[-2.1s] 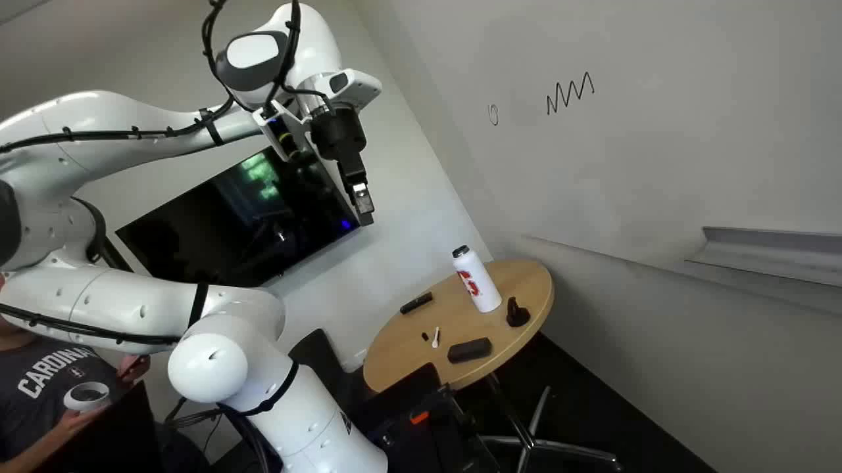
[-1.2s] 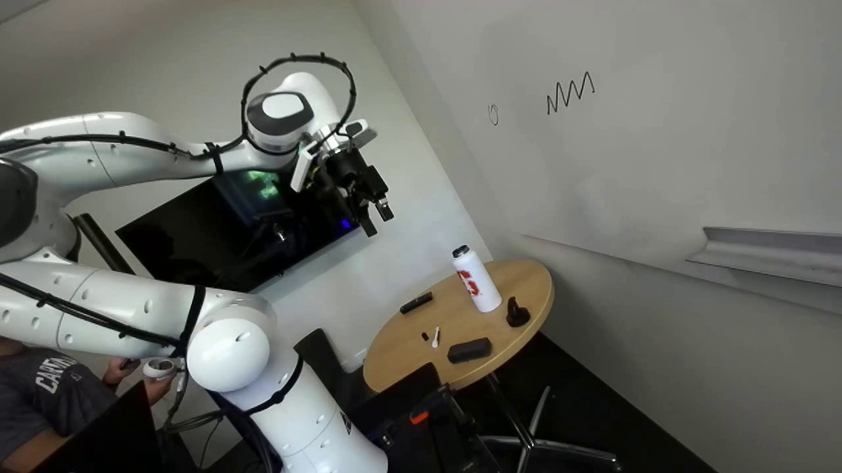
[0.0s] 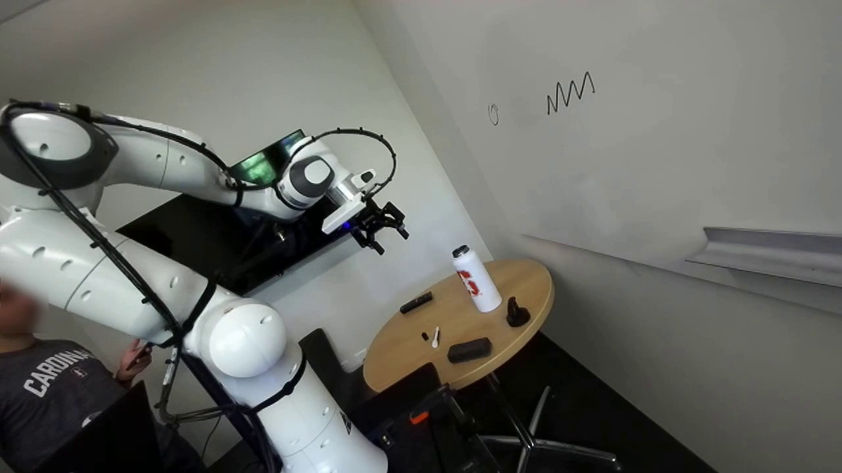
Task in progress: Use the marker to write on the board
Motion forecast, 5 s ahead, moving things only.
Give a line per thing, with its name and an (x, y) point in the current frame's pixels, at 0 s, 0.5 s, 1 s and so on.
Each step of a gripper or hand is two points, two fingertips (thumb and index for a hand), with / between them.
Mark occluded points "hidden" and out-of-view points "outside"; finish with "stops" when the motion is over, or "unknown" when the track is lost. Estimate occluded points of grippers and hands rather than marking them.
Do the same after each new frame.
white VR controller: hidden hidden (91, 403) hidden hidden hidden hidden hidden hidden hidden (74, 415)
hand on the left: outside outside (101, 399)/(111, 405) outside outside outside outside outside outside outside (62, 403)/(74, 413)
gripper: (407, 237)/(384, 252) (414, 275)/(391, 288) (417, 285)/(394, 297) (425, 303)/(400, 315) (429, 317)/(405, 328) (438, 325)/(415, 336) (443, 328)/(420, 338) (446, 331)/(423, 342) (445, 333)/(423, 344) (442, 338)/(430, 344) (440, 336)/(435, 339)

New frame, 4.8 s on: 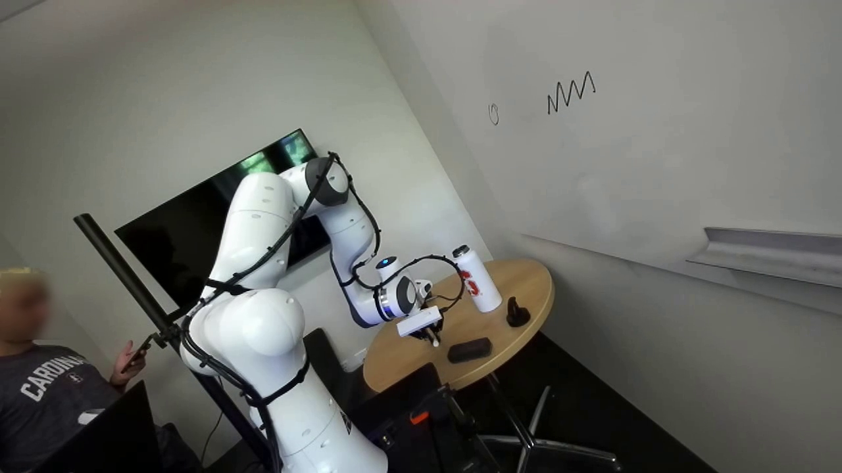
white marker: (433, 336) (437, 320) (444, 296) (450, 285) (468, 245) (472, 219) (482, 205) (497, 192) (507, 189) (514, 188) (521, 184)
white VR controller: (91, 426) (62, 408) (60, 408) (80, 401) (83, 389) (84, 402) (97, 407) (114, 403) hidden hidden hidden
hand on the left: outside (63, 403)/(75, 412) (67, 403)/(80, 409) (85, 400)/(96, 407) (84, 388)/(95, 394) (91, 399)/(101, 404) outside outside outside outside outside
gripper: (439, 339)/(434, 341) (441, 319)/(437, 322) (449, 292)/(445, 295) (450, 291)/(445, 294) (470, 247)/(467, 250) (472, 220)/(469, 223) (478, 215)/(475, 218) (497, 198)/(495, 201) (503, 195)/(500, 198) (512, 195)/(509, 198) (521, 186)/(519, 189)

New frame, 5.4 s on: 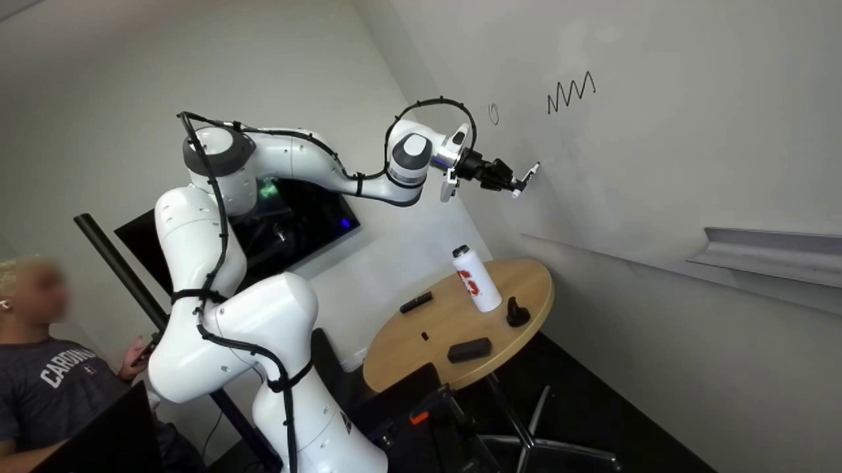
white VR controller: hidden (117, 403) hidden hidden (124, 399) hidden hidden hidden (105, 415) (92, 416) (69, 418)
gripper: (523, 187)/(521, 189) (523, 183)/(521, 186) (527, 177)/(525, 179) (533, 187)/(531, 190) (532, 190)/(530, 192) (528, 180)/(525, 182) (534, 176)/(531, 179) (535, 186)/(532, 189) (529, 181)/(526, 183) (531, 168)/(528, 171) (538, 174)/(535, 176)

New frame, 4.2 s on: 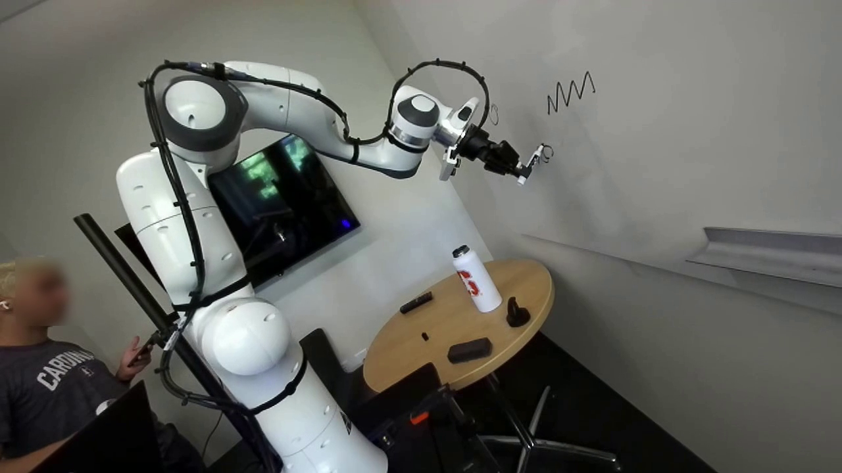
white marker: (531, 163) (528, 172) (524, 181) (519, 191) (480, 216) (442, 241) (428, 272) (417, 304) (428, 317) (436, 329) (442, 335)
white VR controller: (105, 415) (83, 417) (60, 419) (41, 421) (61, 424) (80, 428) hidden hidden hidden hidden hidden
hand on the left: outside outside outside (47, 420)/(60, 425) (59, 427)/(72, 430) (71, 434)/(83, 436) outside outside outside outside outside
gripper: (529, 174)/(526, 177) (534, 169)/(531, 172) (539, 180)/(536, 182) (513, 203)/(510, 205) (452, 240)/(448, 242) (441, 246)/(437, 249) (424, 277)/(420, 280) (419, 306)/(414, 309) (438, 316)/(434, 318) (441, 329)/(436, 331) (443, 330)/(431, 334)

